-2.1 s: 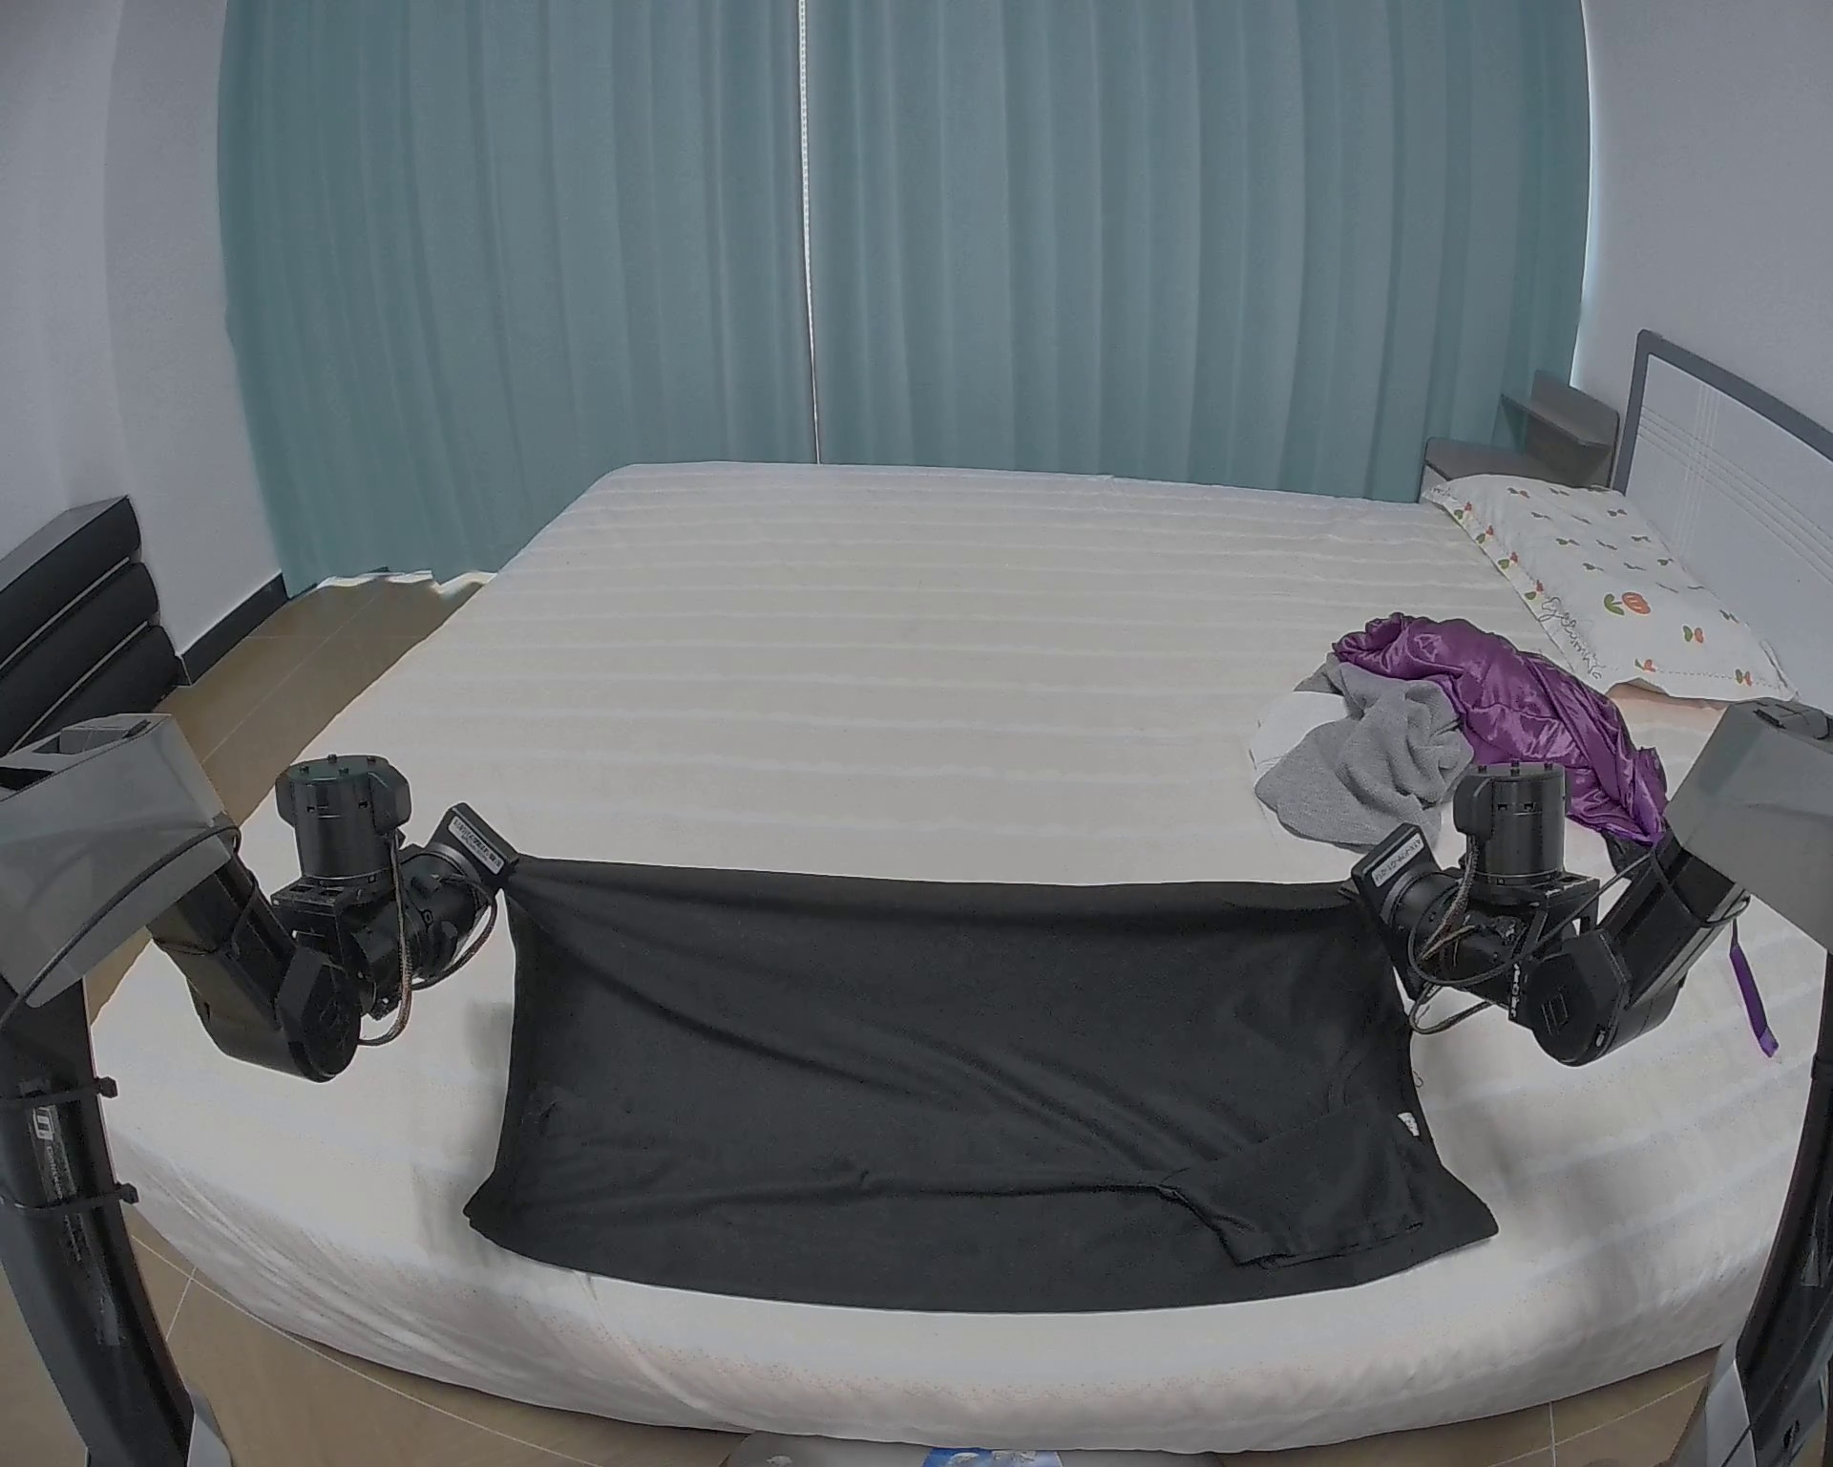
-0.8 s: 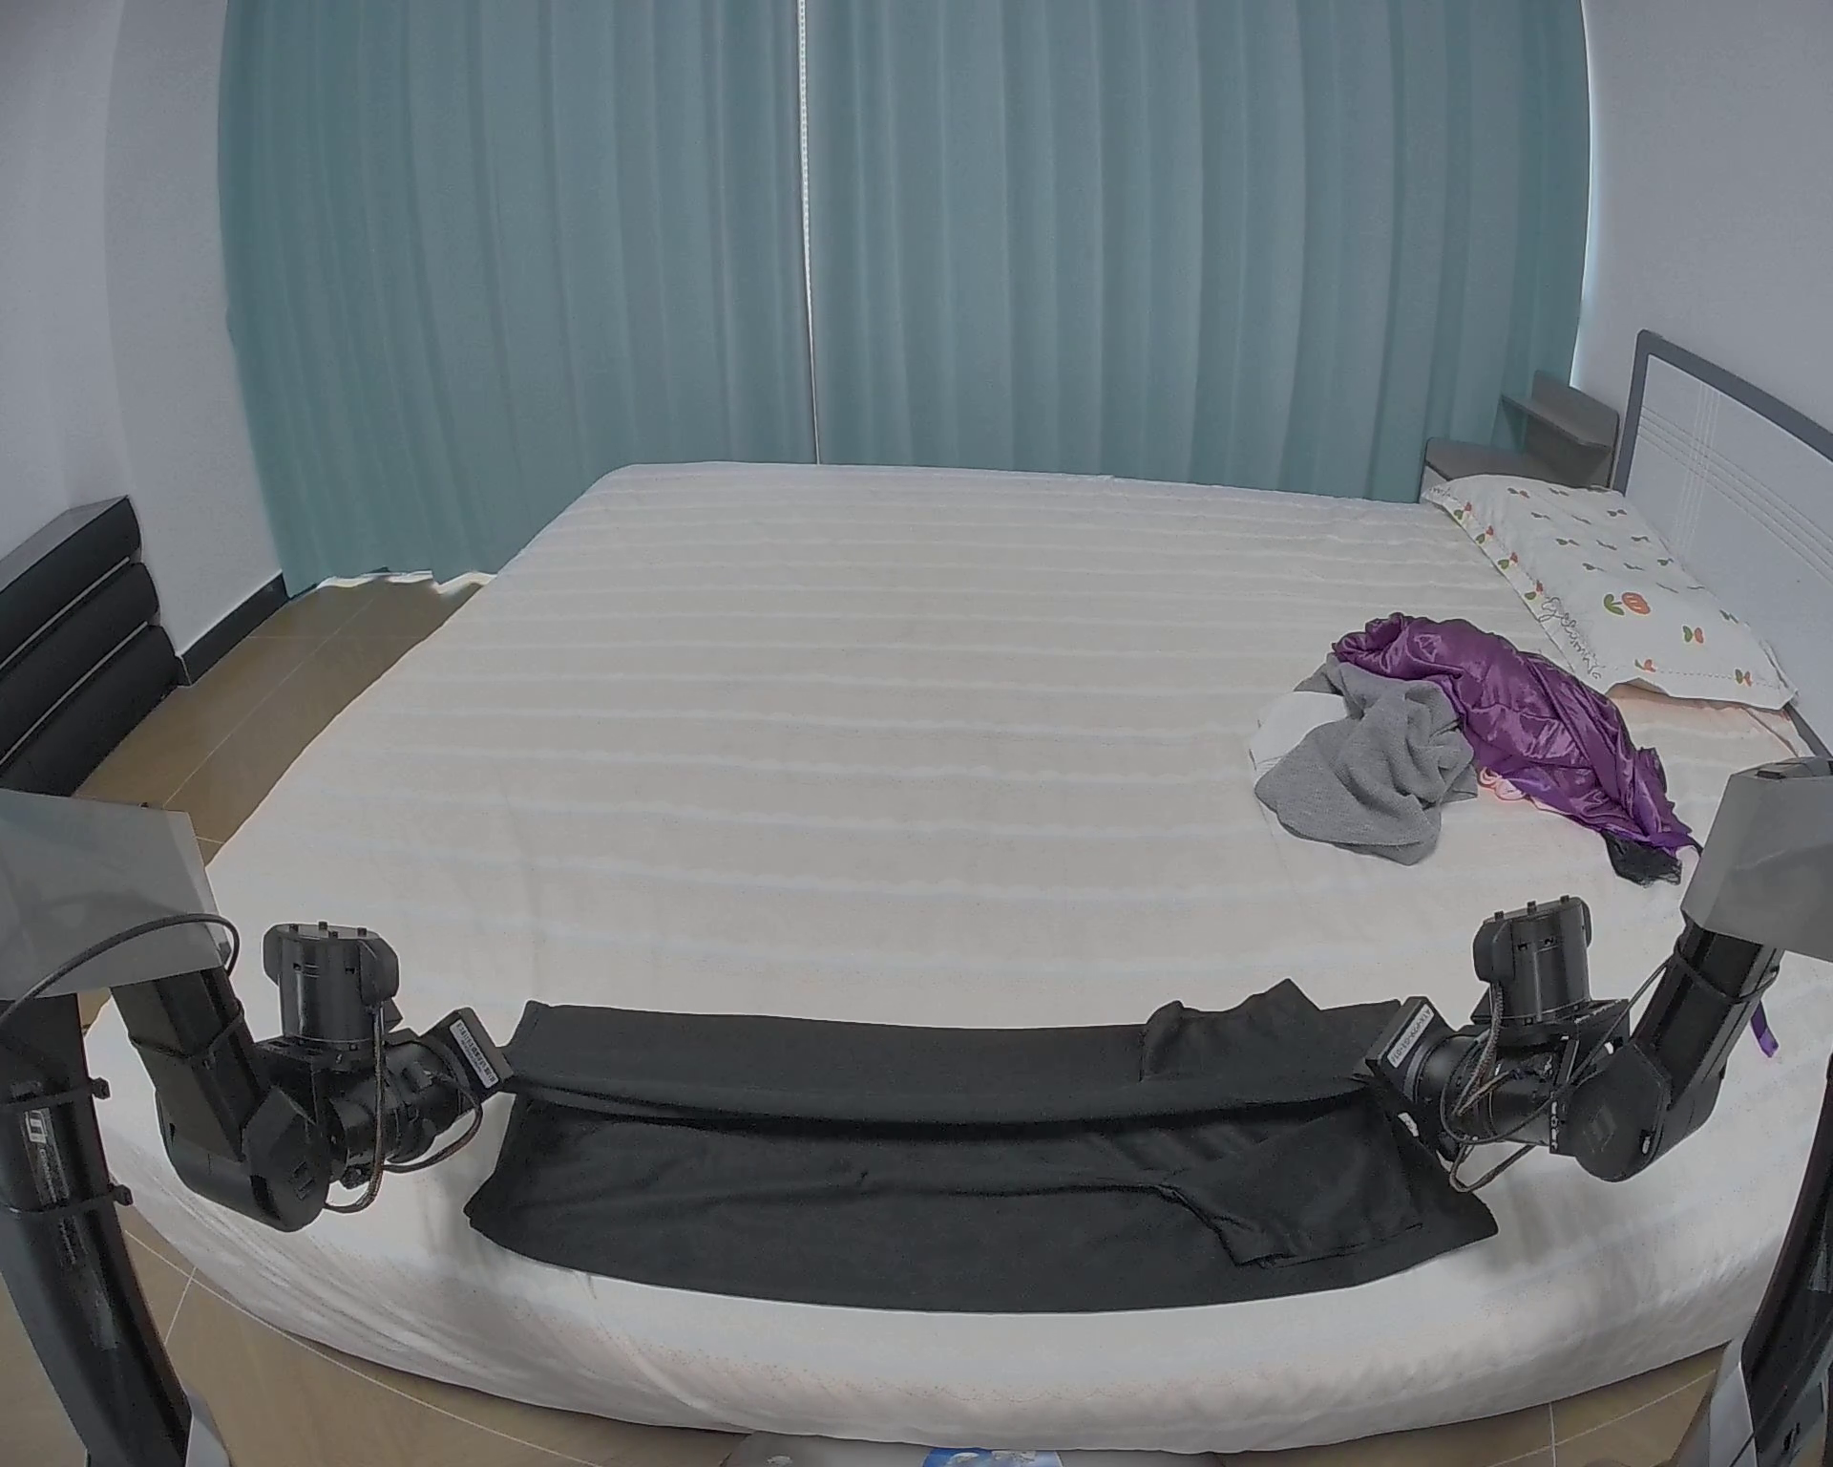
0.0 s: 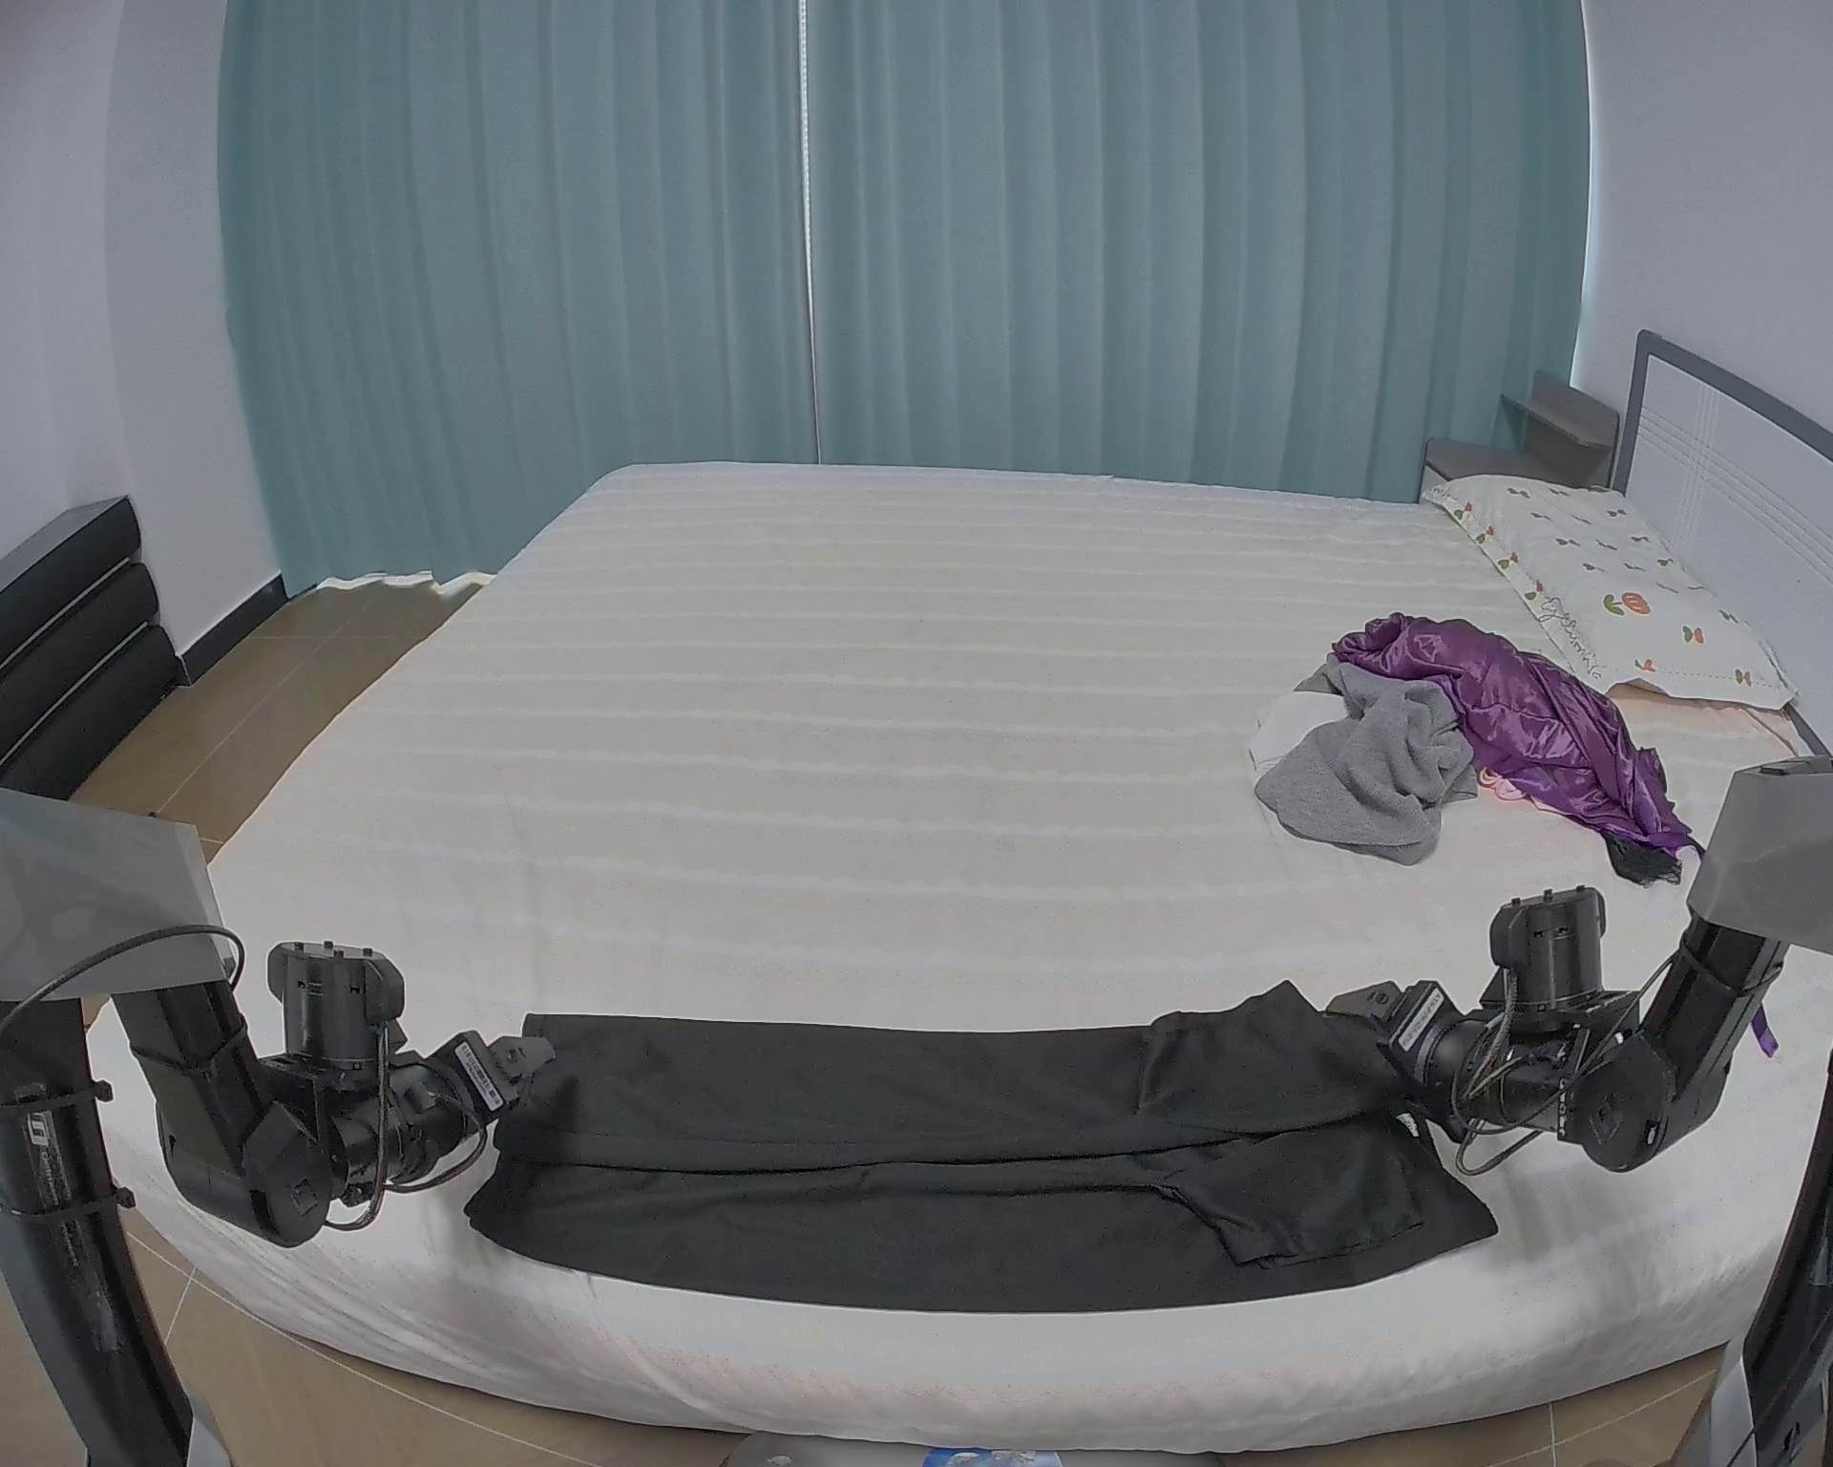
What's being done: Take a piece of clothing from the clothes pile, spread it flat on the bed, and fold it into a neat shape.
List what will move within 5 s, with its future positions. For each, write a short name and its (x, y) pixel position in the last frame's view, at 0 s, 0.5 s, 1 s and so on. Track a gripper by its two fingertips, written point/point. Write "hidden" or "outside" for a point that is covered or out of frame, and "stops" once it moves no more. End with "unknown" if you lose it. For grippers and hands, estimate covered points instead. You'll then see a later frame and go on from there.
black shirt: (977, 1158) (977, 1158) (977, 1158) (977, 1158) (977, 1158) (977, 1158) (977, 1156) (977, 1148) (978, 1117) (980, 1093) (980, 1089)
robot's left gripper: (458, 1109)/(542, 1049) (491, 1021)/(570, 950) (531, 982)/(535, 979) (526, 975)/(532, 969) (508, 1019)/(578, 946) (536, 1028)/(564, 1007) (532, 1002)/(537, 999) (500, 1033)/(567, 969) (450, 1080)/(518, 999) (449, 1148)/(520, 1074) (472, 1158)/(549, 1093)
robot's right gripper: (1337, 1011)/(1406, 1096) (1370, 962)/(1421, 1059) (1371, 985)/(1421, 1081) (1372, 991)/(1421, 1088) (1372, 998)/(1421, 1094) (1367, 1002)/(1417, 1098) (1368, 1002)/(1418, 1098) (1369, 1003)/(1418, 1100) (1373, 1011)/(1415, 1112) (1370, 1020)/(1412, 1122) (1368, 1024)/(1410, 1127)

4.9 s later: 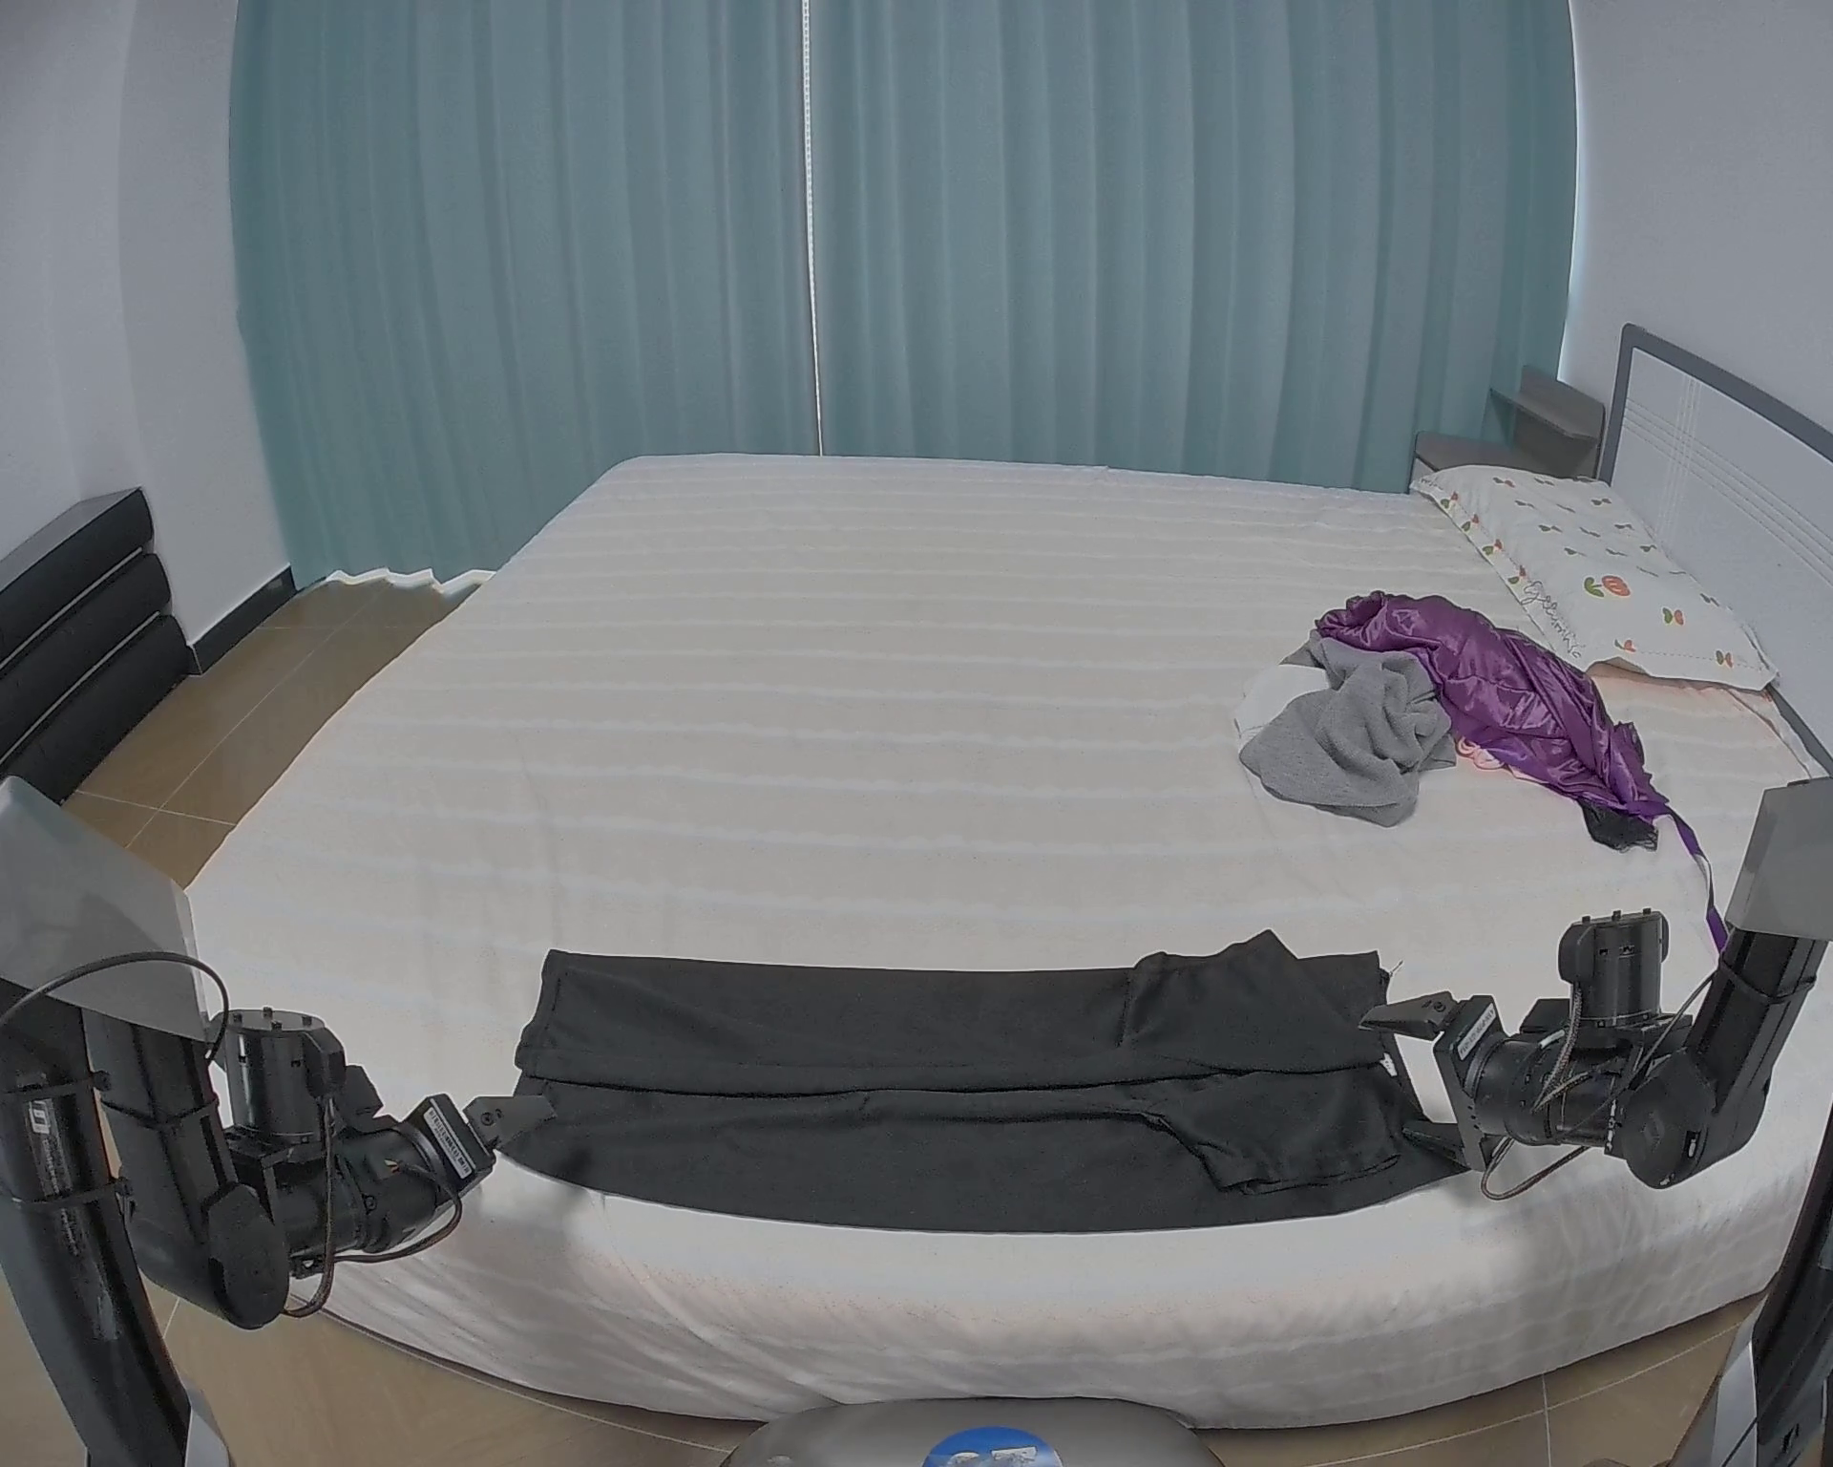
black shirt: (980, 1089) (979, 1089) (977, 1092) (977, 1094) (977, 1103) (977, 1127) stops
robot's left gripper: (468, 1171)/(544, 1105) (498, 1145)/(529, 1120) (495, 1163)/(500, 1159) (460, 1180)/(533, 1117) (448, 1146)/(518, 1068) (455, 1078)/(528, 1004) (489, 1063)/(578, 1014) (507, 1091)/(600, 1049) (523, 1106)/(583, 1085) (540, 1077)/(548, 1073) (541, 1066)/(549, 1062)
robot's right gripper: (1369, 1024)/(1410, 1126) (1368, 1024)/(1410, 1127) (1368, 1025)/(1410, 1127) (1368, 1024)/(1410, 1127) (1369, 1023)/(1410, 1126) (1369, 1024)/(1410, 1126) (1367, 1025)/(1409, 1127) (1366, 1027)/(1407, 1129) (1366, 1027)/(1408, 1129) (1367, 1025)/(1409, 1127) (1397, 986)/(1429, 1093)

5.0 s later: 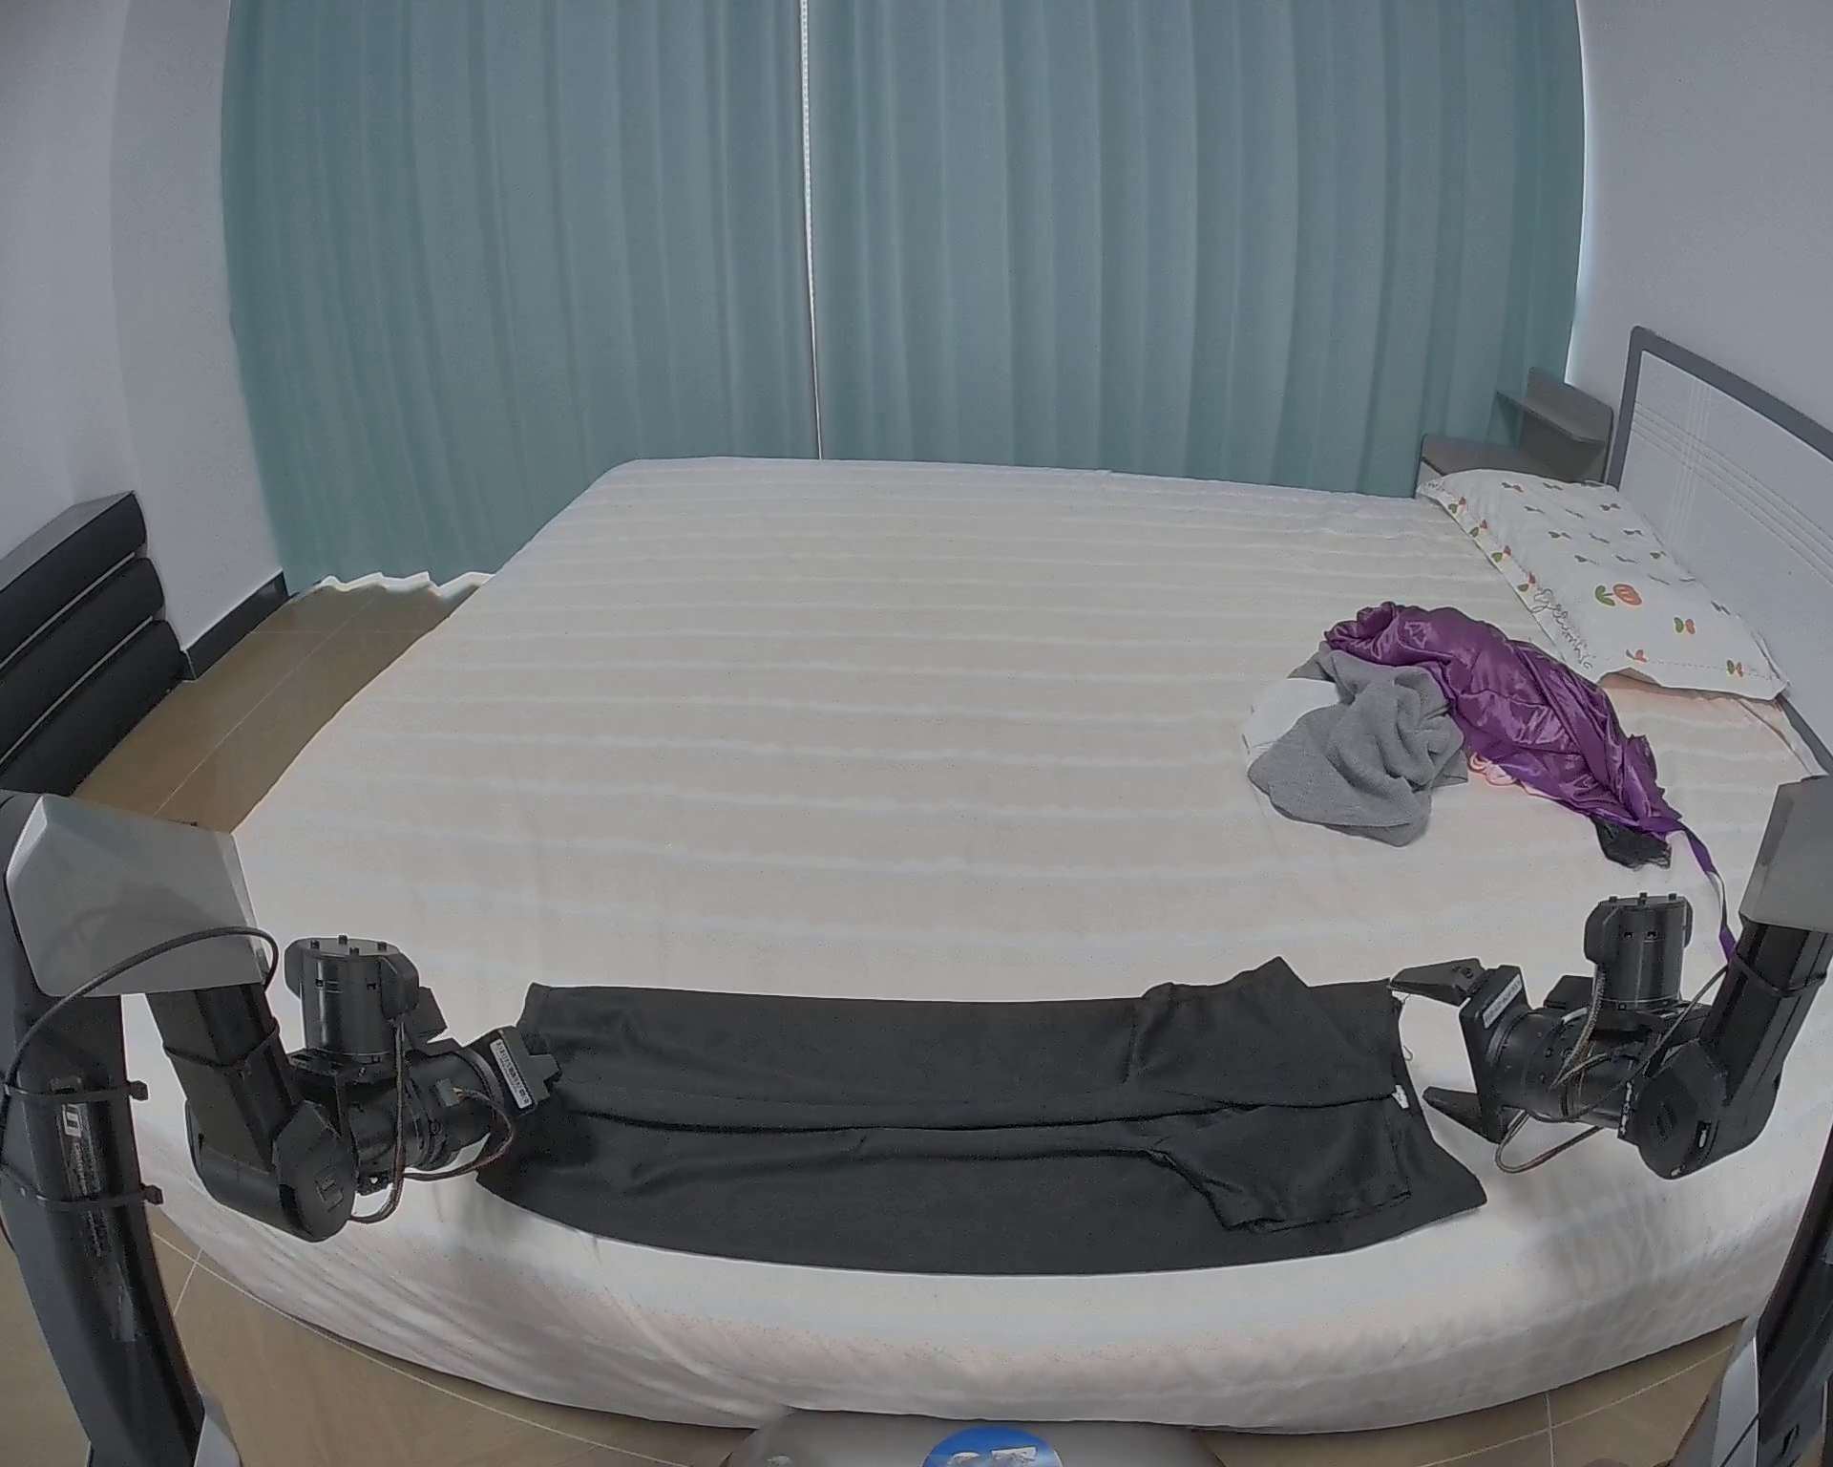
black shirt: (977, 1123) (985, 1080) (954, 1086) (899, 1092) (799, 1096) (731, 1109) (717, 1115) (721, 1118) (762, 1121) (884, 1122) (1023, 1118)
robot's left gripper: (541, 1066)/(549, 1062) (559, 1042)/(565, 1037) (572, 1017)/(579, 1012) (613, 983)/(621, 979) (723, 991)/(732, 987) (817, 1018)/(827, 1014) (787, 1053)/(917, 1008) (642, 1042)/(736, 951) (588, 1069)/(653, 962) (602, 1105)/(661, 995) (600, 1098)/(658, 988)
robot's right gripper: (1397, 986)/(1429, 1093) (1434, 962)/(1457, 1072) (1438, 962)/(1461, 1071) (1436, 966)/(1460, 1075) (1435, 968)/(1459, 1077) (1434, 969)/(1458, 1078) (1433, 970)/(1457, 1079) (1432, 972)/(1456, 1080) (1431, 972)/(1455, 1080) (1431, 975)/(1455, 1083) (1353, 985)/(1395, 1091)

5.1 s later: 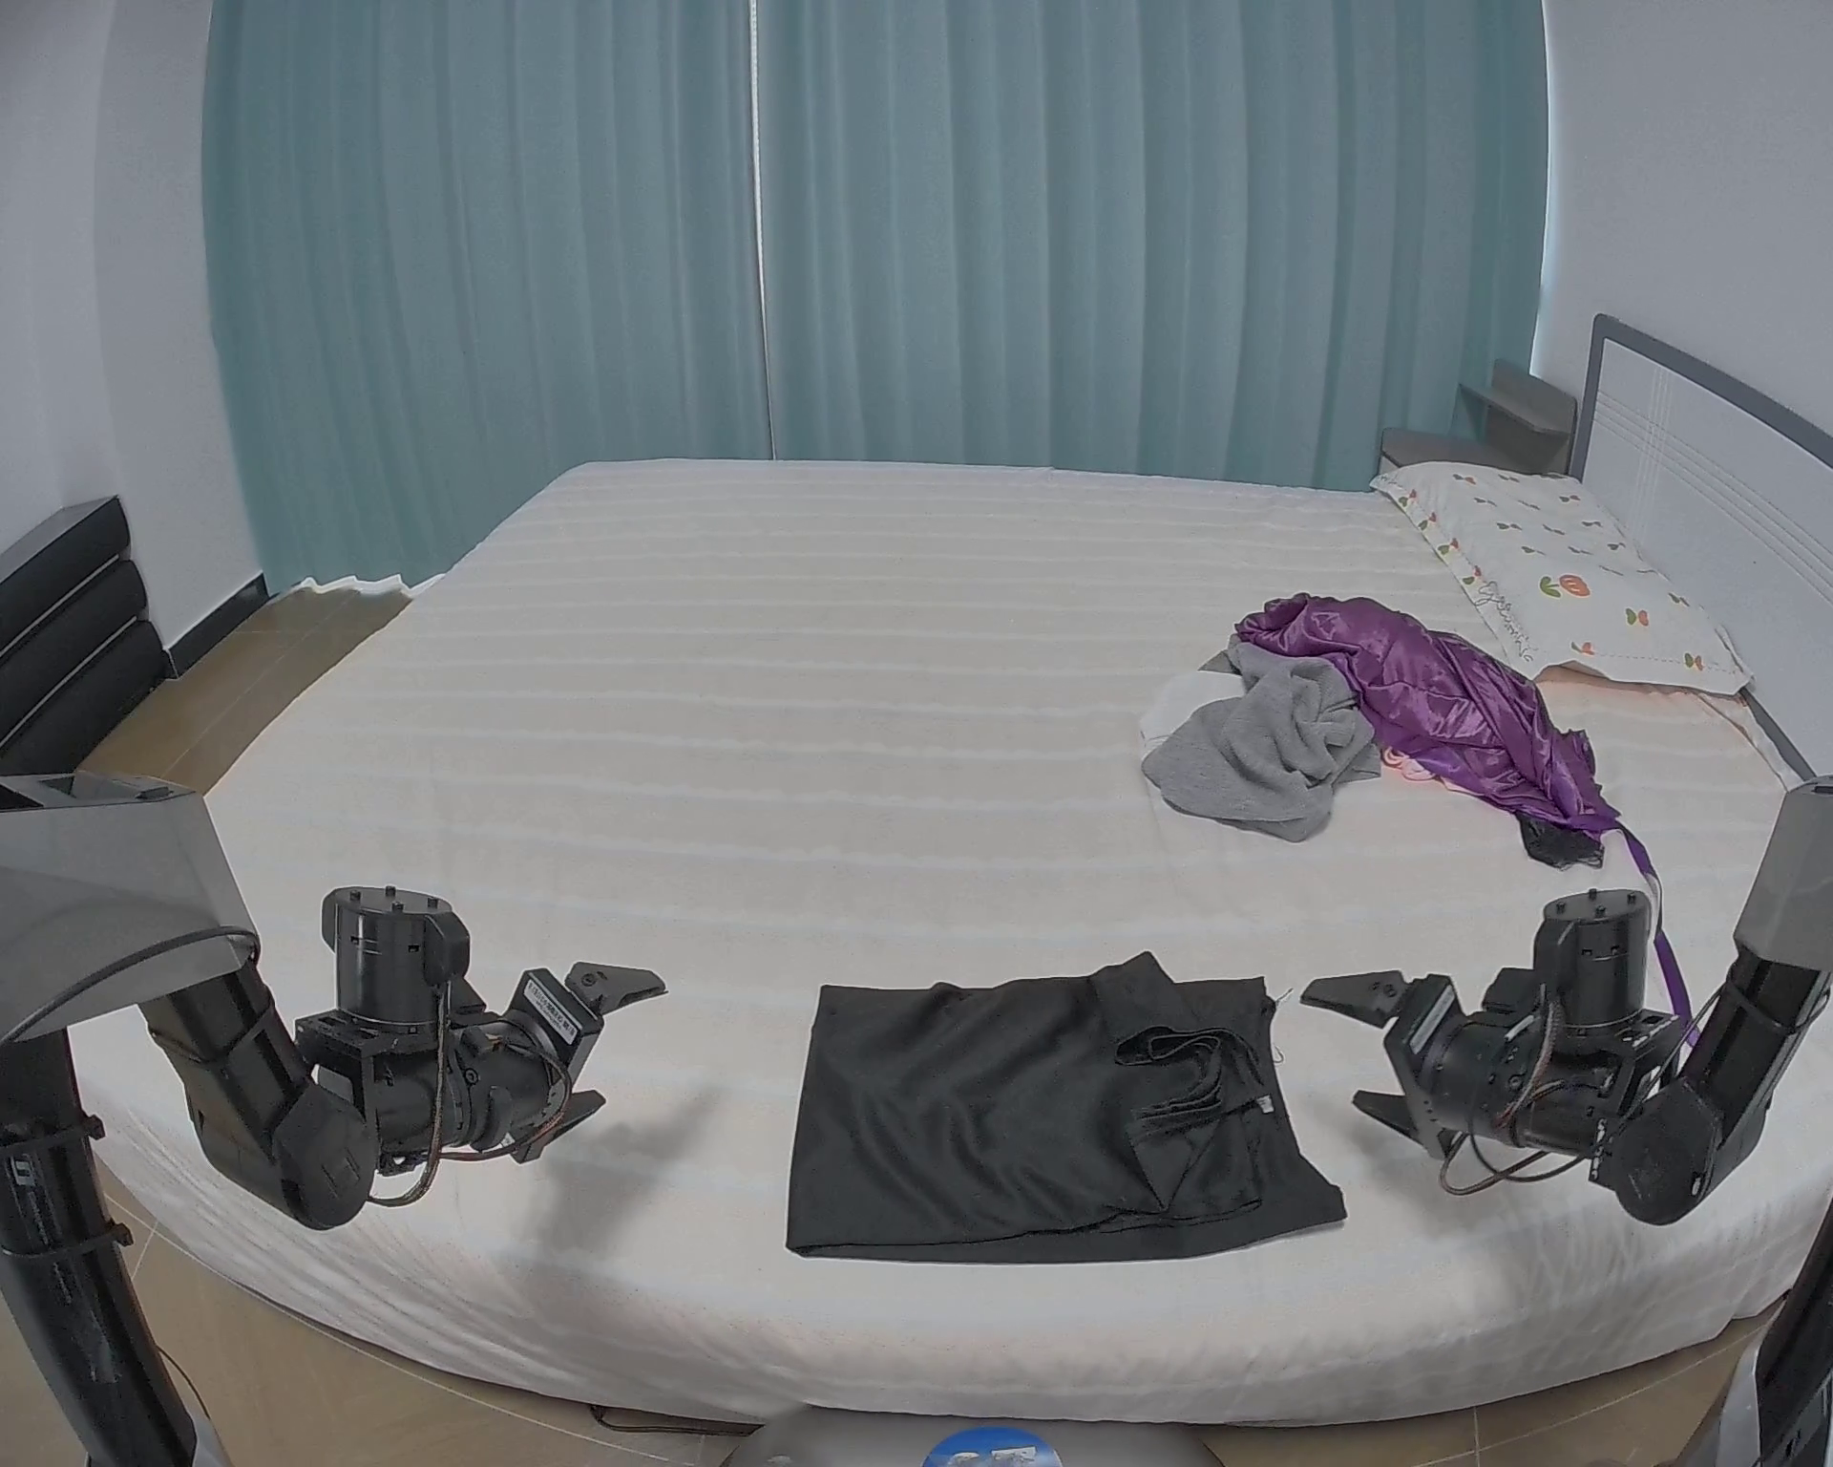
black shirt: (1051, 1117) (1086, 1132) stops
robot's right gripper: (1312, 996)/(1362, 1096) (1143, 1034)/(1234, 1105) (1069, 1073)/(1173, 1135) (1252, 1088)/(1349, 1150) (1203, 1001)/(1300, 1071) (1055, 1025)/(1159, 1091) (1140, 948)/(1227, 1022) (1242, 908)/(1316, 983) (1175, 942)/(1262, 997) (1229, 993)/(1235, 995) (1271, 972)/(1276, 975)

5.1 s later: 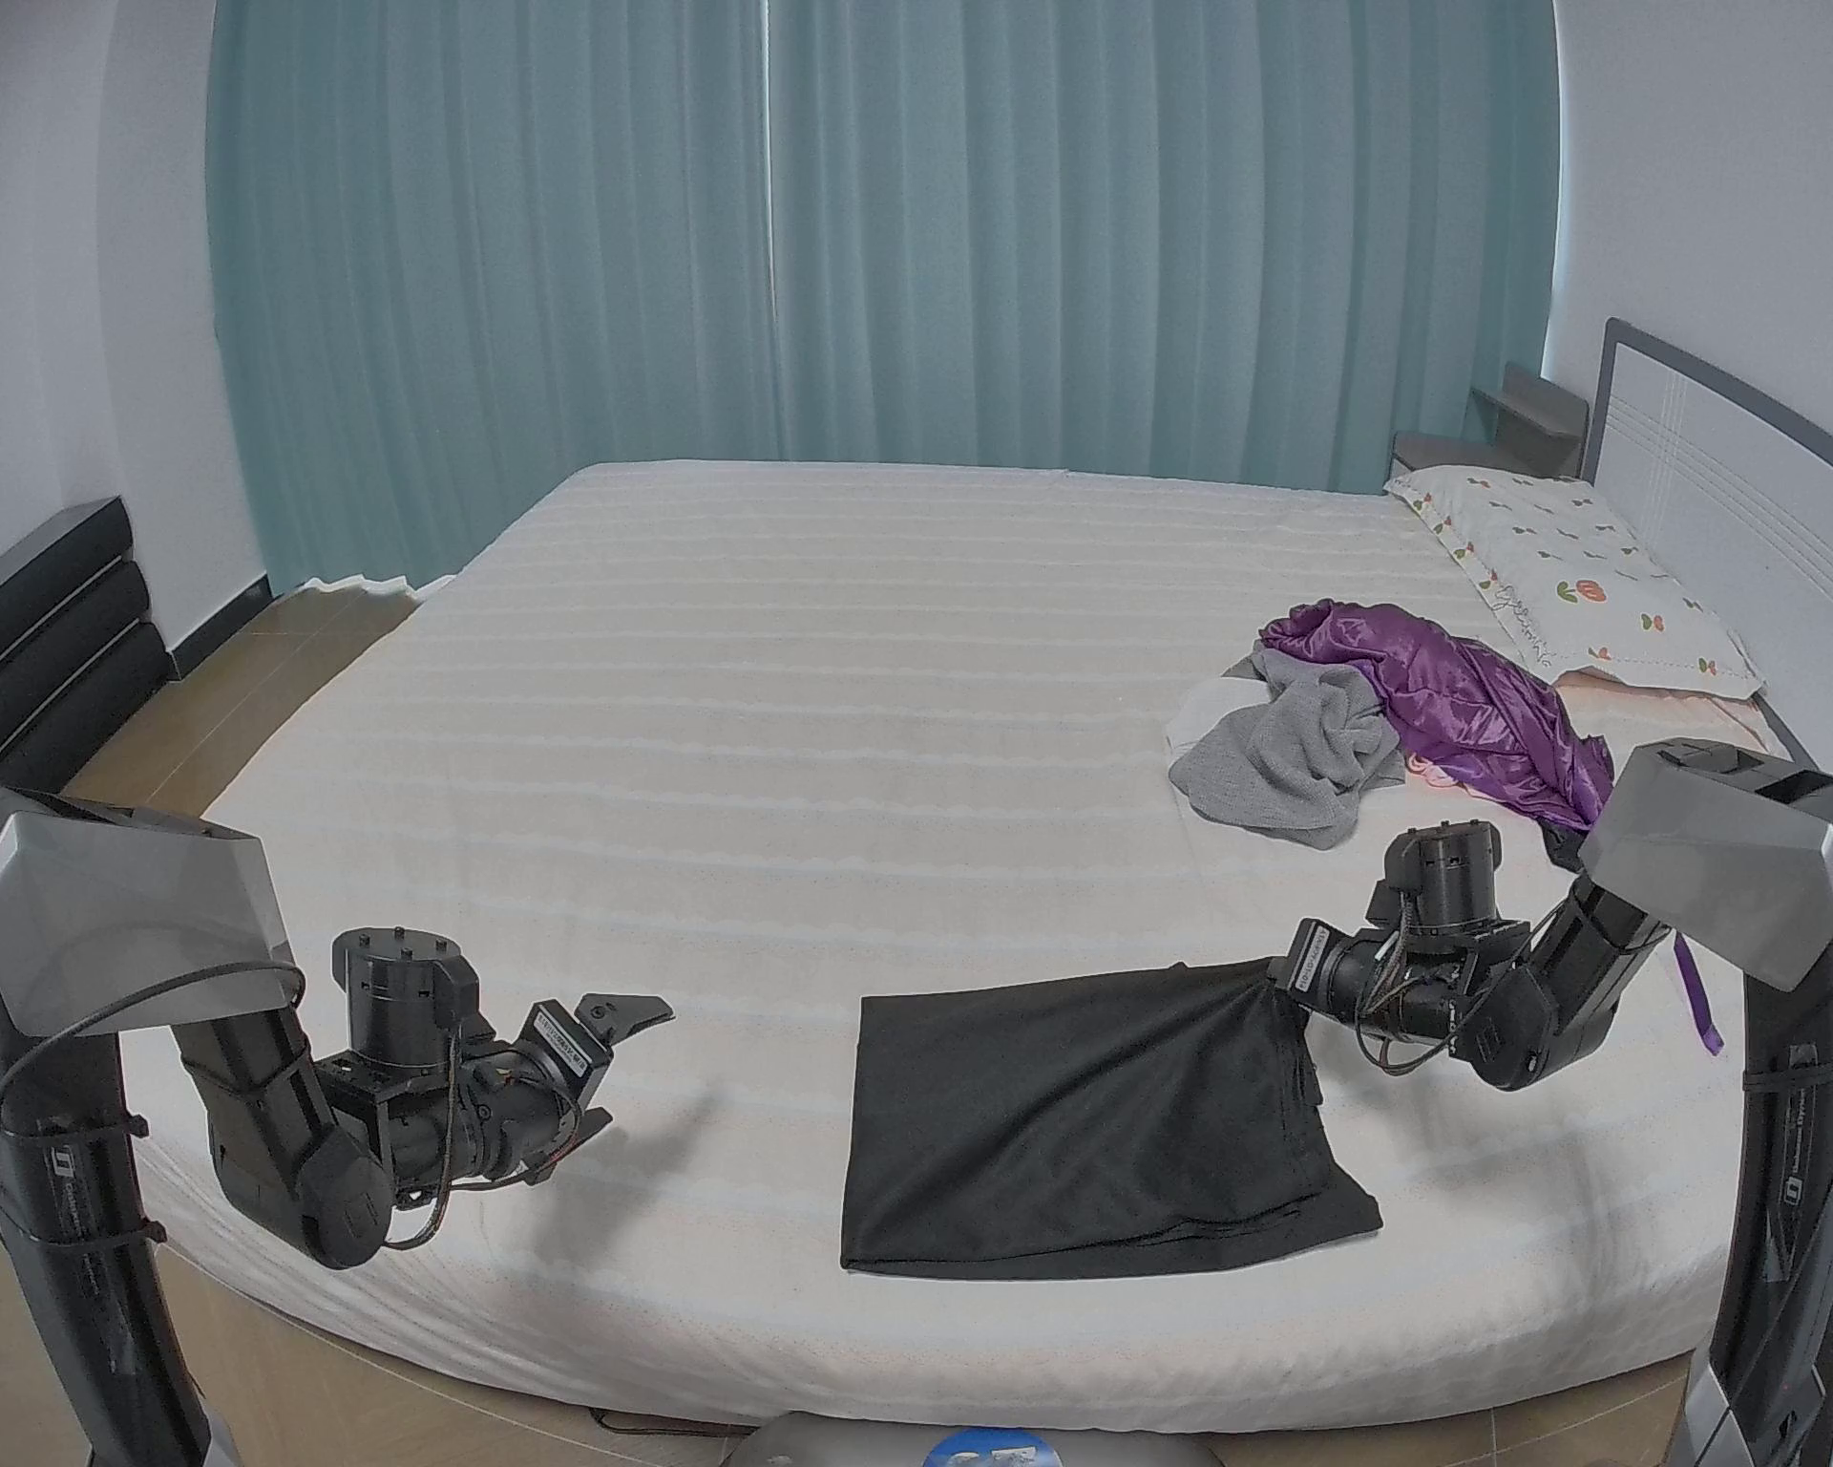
robot's left gripper: (606, 1109)/(664, 1007) (606, 1109)/(664, 1007) (607, 1109)/(664, 1008) (606, 1108)/(665, 1008) (606, 1110)/(665, 1009) (607, 1109)/(665, 1009) (606, 1109)/(665, 1009) (606, 1109)/(665, 1009) (605, 1110)/(664, 1010) (606, 1079)/(670, 982) (722, 1006)/(808, 924)
robot's right gripper: (1279, 970)/(1284, 973) (1254, 955)/(1336, 998) (1259, 1062)/(1341, 1099) (1275, 1131)/(1339, 1149) (1340, 1152)/(1344, 1153) (1372, 1171)/(1376, 1172) (1323, 1147)/(1400, 1163) (1264, 971)/(1343, 1011) (1280, 967)/(1283, 970) (1307, 971)/(1311, 974) (1310, 973)/(1314, 976)

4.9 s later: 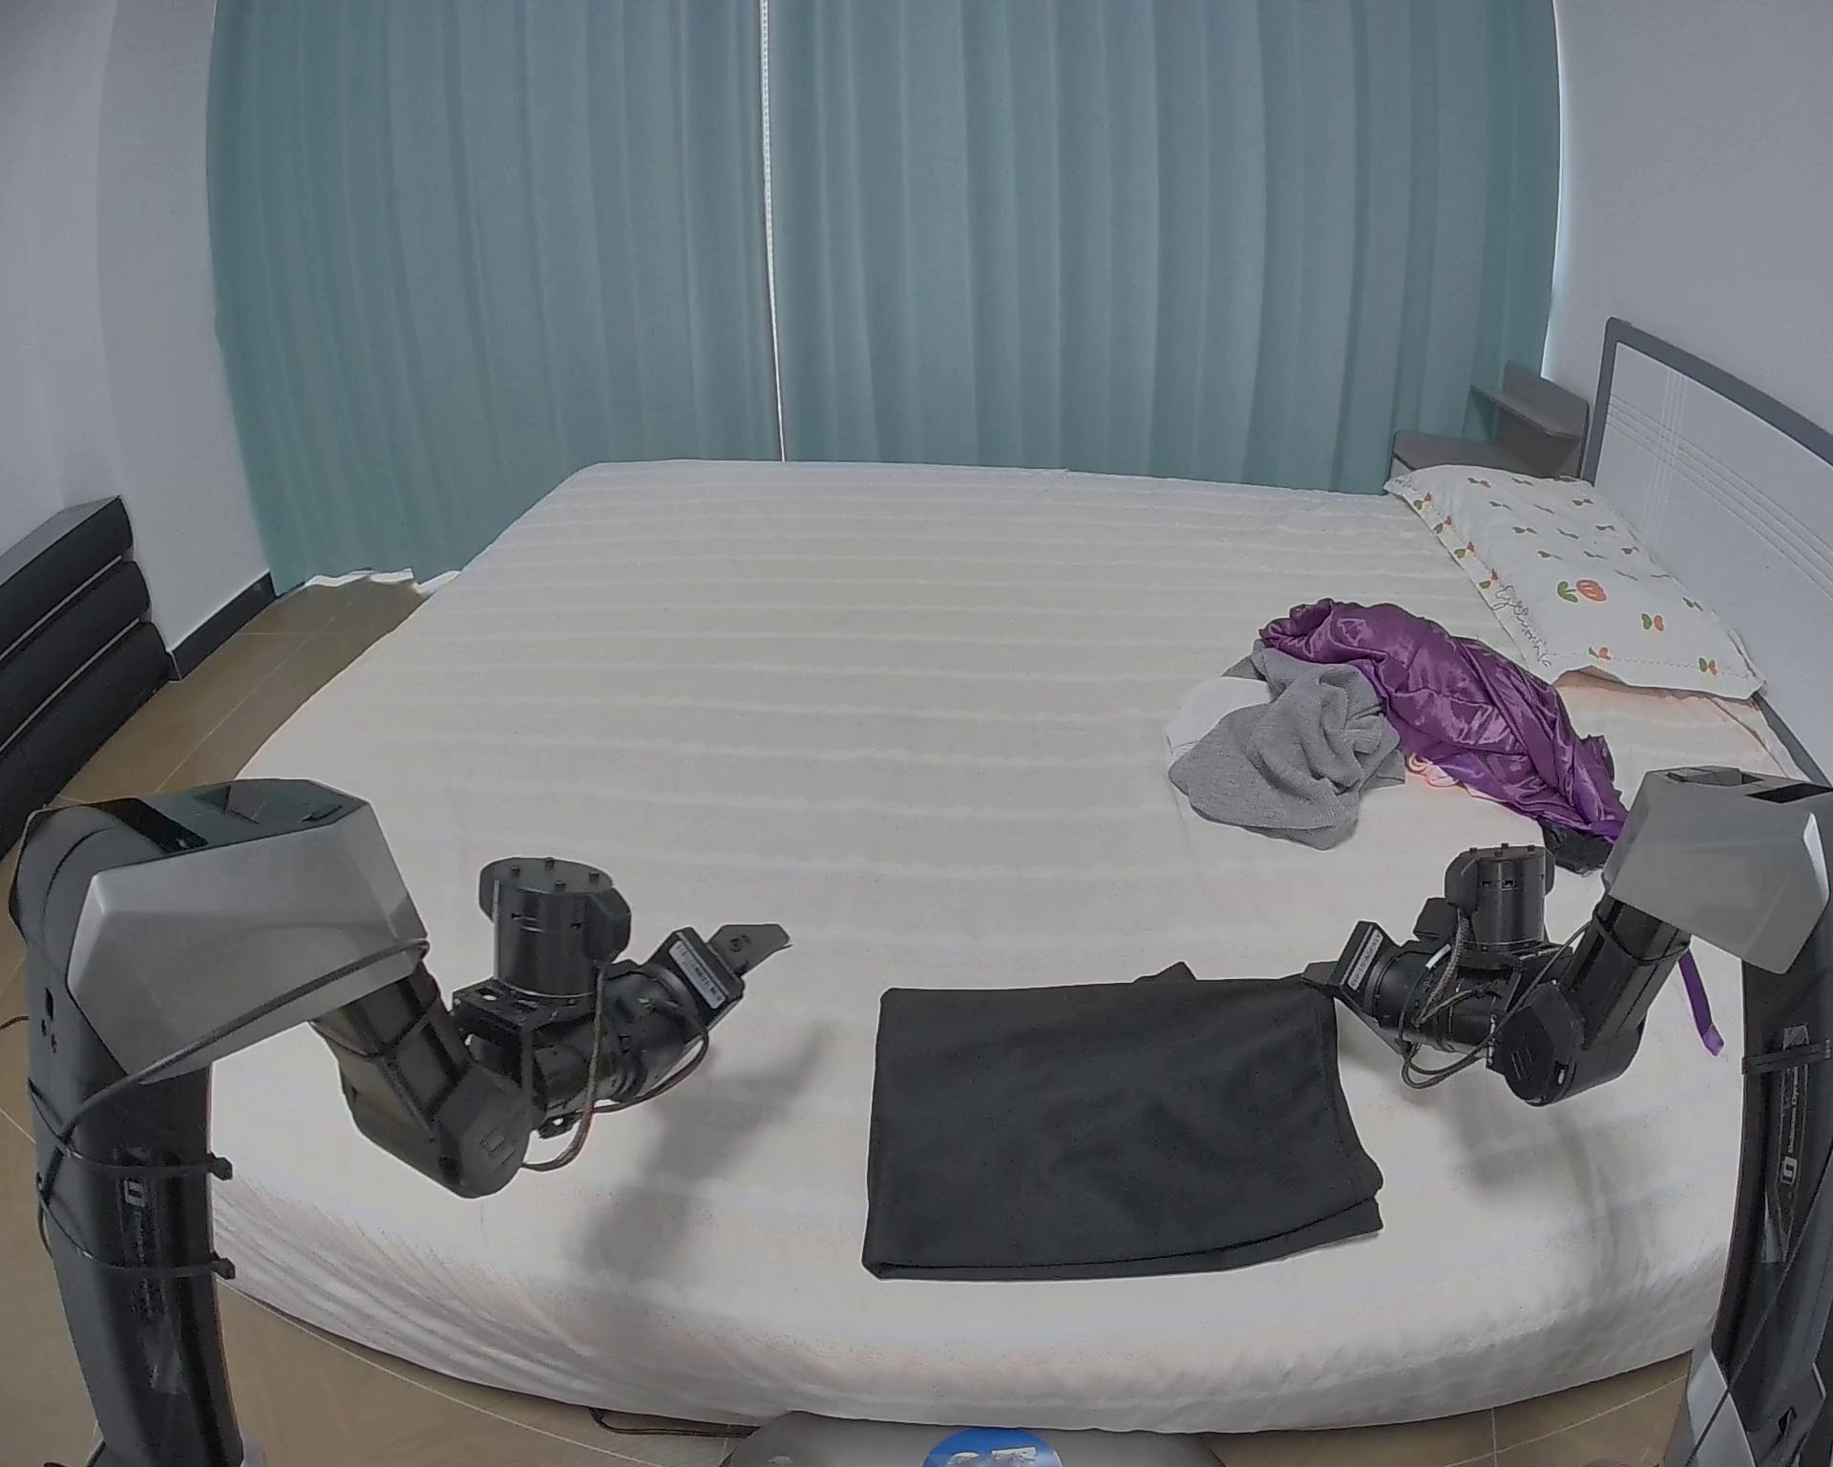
robot's left gripper: (693, 1017)/(776, 933) (833, 992)/(927, 916) (871, 1003)/(934, 962) (882, 977)/(888, 973) (836, 1011)/(932, 945) (782, 1083)/(883, 1013) (820, 1093)/(926, 1034) (841, 1108)/(954, 1060) (902, 1087)/(910, 1083) stops
robot's right gripper: (1311, 975)/(1314, 978) (1309, 974)/(1313, 978) (1310, 977)/(1313, 980) (1313, 981)/(1317, 984) (1291, 949)/(1348, 1008) (1340, 988)/(1392, 1065) (1356, 1029)/(1393, 1121) (1350, 1044)/(1388, 1134) stops

